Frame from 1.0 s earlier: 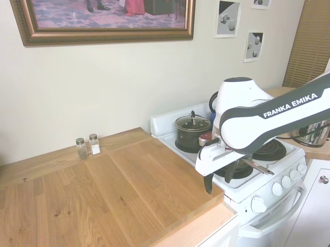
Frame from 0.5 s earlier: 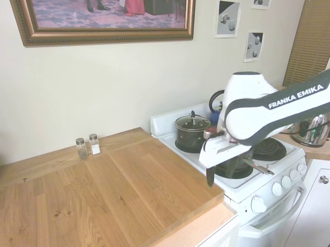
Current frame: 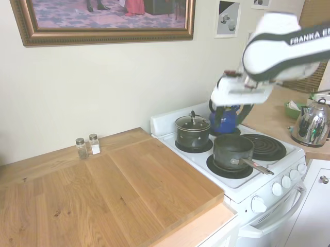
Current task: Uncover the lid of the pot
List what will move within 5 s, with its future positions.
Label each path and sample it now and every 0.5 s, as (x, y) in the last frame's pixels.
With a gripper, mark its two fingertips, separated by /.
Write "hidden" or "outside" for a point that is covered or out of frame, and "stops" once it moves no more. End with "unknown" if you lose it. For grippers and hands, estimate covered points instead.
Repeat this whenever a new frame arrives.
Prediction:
glass pot lid: (193, 122) (193, 122) (193, 122) (193, 122) (193, 122) (193, 122) (193, 120) (184, 122) (167, 131) (149, 153) (151, 162)
robot gripper: (216, 127)/(237, 125) (206, 109)/(224, 110) (193, 112)/(210, 113) (187, 114)/(202, 115) (190, 115)/(199, 115) (193, 117)/(197, 117) (192, 114)/(195, 114) (183, 116)/(186, 115) (164, 124)/(167, 123) (146, 146)/(149, 145) (149, 156)/(152, 155)

